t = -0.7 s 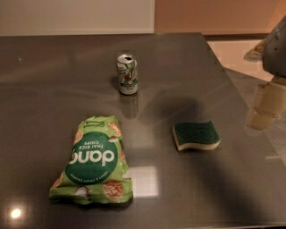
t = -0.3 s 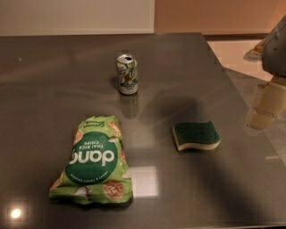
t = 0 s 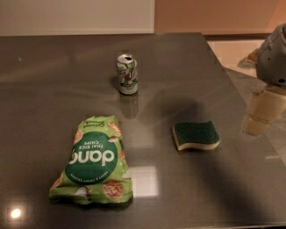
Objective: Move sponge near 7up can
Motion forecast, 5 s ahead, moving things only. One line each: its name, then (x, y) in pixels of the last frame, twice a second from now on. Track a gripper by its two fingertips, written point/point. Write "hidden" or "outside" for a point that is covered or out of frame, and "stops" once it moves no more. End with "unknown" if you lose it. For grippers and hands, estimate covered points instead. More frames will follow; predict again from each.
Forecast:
green and yellow sponge: (196, 136) (196, 136) (196, 136) (196, 136) (196, 136) (193, 130) (186, 123) (176, 112) (168, 100) (162, 91) (159, 88)
robot gripper: (247, 138)/(239, 66) (233, 144)/(224, 79) (223, 151)/(213, 90) (216, 154)/(205, 98) (210, 153)/(200, 106) (200, 139)/(196, 114) (192, 131)/(189, 108) (181, 119)/(179, 98) (172, 106)/(171, 87) (165, 97)/(166, 80) (162, 94)/(163, 76)

